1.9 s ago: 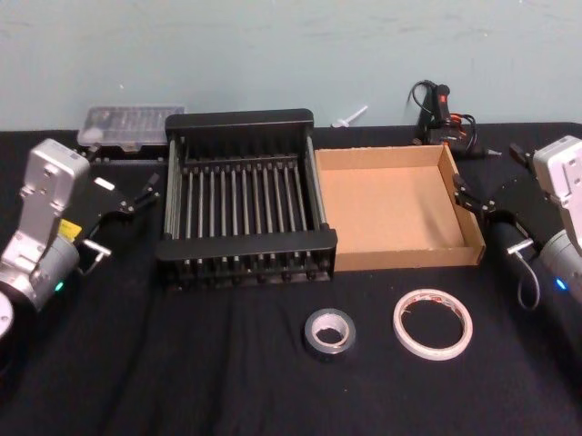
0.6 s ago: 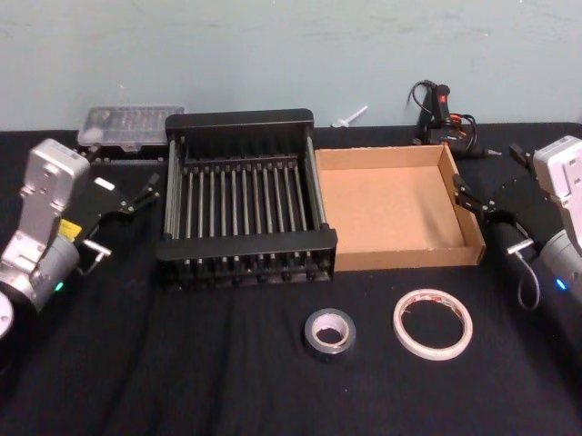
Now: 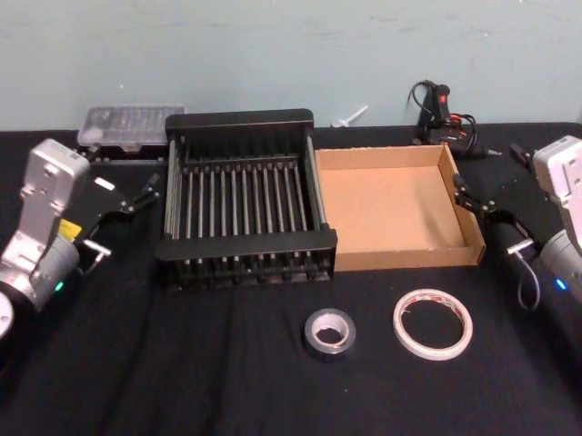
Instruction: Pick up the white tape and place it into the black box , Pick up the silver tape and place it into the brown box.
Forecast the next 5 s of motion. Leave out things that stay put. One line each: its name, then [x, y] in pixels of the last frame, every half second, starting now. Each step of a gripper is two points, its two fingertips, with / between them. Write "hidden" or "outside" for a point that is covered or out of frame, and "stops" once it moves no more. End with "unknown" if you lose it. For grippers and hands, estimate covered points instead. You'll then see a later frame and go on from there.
robot's right gripper: [462, 175]/[515, 149] [462, 176]/[515, 151] [456, 185]/[510, 158] [447, 210]/[500, 183] [441, 264]/[493, 238] [442, 300]/[492, 275] [440, 314]/[489, 291] [438, 319]/[486, 297] [434, 321]/[482, 299] [436, 320]/[481, 300] [445, 315]/[470, 304]

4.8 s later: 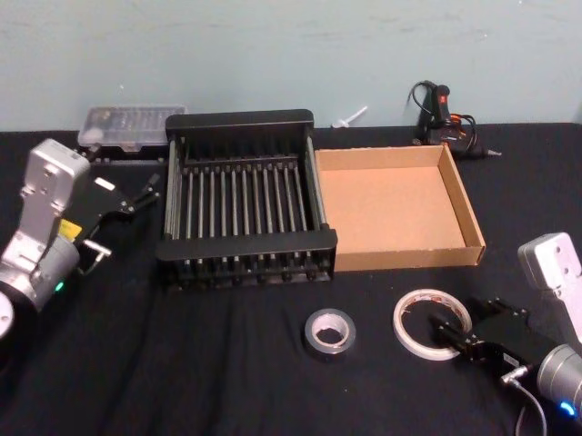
white tape roll: [435, 325] [435, 322] [435, 320] [440, 297] [442, 234] [412, 180] [360, 151] [309, 142] [278, 154] [278, 167] [278, 191]
robot's right gripper: [441, 317]/[474, 302] [454, 313]/[465, 307] [458, 311]/[464, 309] [467, 277]/[472, 274] [478, 209]/[484, 206] [444, 150]/[449, 146] [382, 119]/[387, 116] [324, 110]/[329, 106] [293, 129]/[298, 125] [289, 129]/[300, 120] [279, 136]/[307, 111]

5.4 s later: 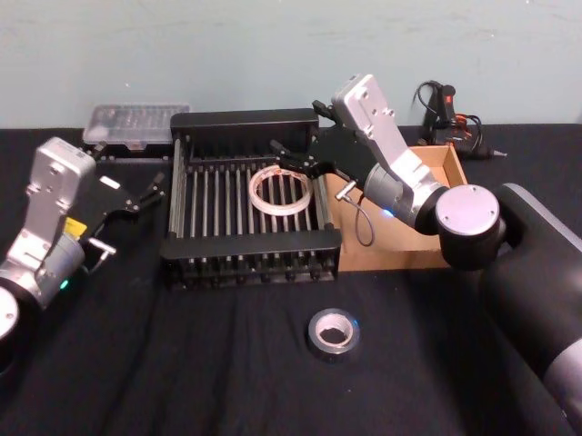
robot's right gripper: [274, 141]/[314, 106] [279, 139]/[319, 104] [315, 140]/[358, 104] [372, 183]/[418, 149] [373, 258]/[416, 225] [352, 306]/[390, 271] [334, 318]/[370, 280] [326, 318]/[361, 280] [326, 325]/[360, 286] [328, 322]/[357, 289] [336, 312]/[349, 297]

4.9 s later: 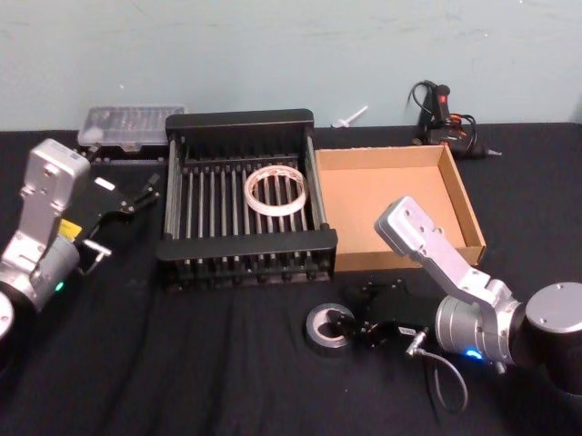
silver tape roll: [331, 330] [339, 326] [361, 308] [382, 281] [398, 217] [397, 175] [386, 172] [379, 181] [378, 189] [376, 195] [376, 195]
robot's right gripper: [334, 314]/[351, 295] [342, 308]/[347, 301] [349, 301]/[355, 295] [391, 265]/[397, 259] [415, 196]/[423, 190] [410, 148]/[418, 144] [390, 163]/[397, 160] [387, 164]/[398, 159] [377, 168]/[407, 154] [370, 171]/[414, 152] [371, 170]/[415, 151]

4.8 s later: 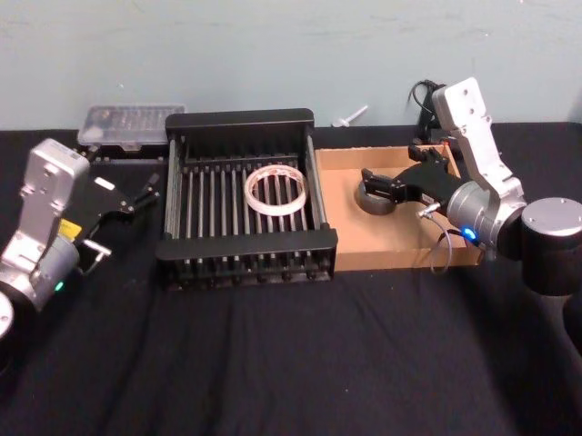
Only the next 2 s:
robot's right gripper: [370, 172]/[414, 153] [386, 159]/[433, 140] [414, 162]/[466, 138] [419, 180]/[470, 156] [418, 182]/[469, 158]

